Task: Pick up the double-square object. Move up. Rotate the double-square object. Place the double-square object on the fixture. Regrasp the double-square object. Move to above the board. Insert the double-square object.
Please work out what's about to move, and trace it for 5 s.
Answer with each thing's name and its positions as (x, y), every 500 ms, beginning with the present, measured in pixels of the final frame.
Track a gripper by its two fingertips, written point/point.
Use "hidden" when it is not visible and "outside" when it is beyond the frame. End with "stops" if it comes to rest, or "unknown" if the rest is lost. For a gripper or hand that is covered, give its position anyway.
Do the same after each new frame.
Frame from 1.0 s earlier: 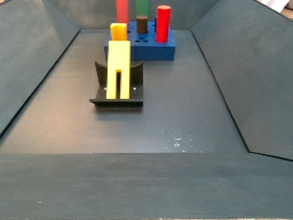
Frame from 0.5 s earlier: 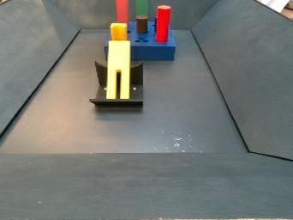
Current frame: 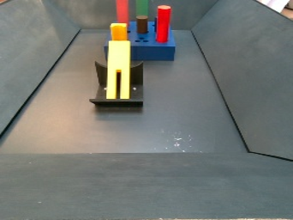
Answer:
yellow two-pronged double-square block: (119, 68) (119, 68) (119, 67) (119, 66) (112, 44) (103, 21) (96, 8) hidden hidden hidden hidden
gripper: outside (101, 25)/(137, 22) (103, 47)/(136, 45) (112, 52)/(126, 50) (104, 27)/(122, 27) outside outside outside outside outside outside

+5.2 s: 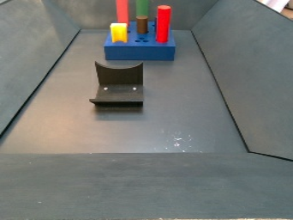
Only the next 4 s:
yellow two-pronged double-square block: hidden (137, 4) (129, 8) (133, 8) (135, 9) (126, 13) (123, 13) stops
gripper: outside outside outside outside outside outside outside outside (114, 2)/(125, 1)

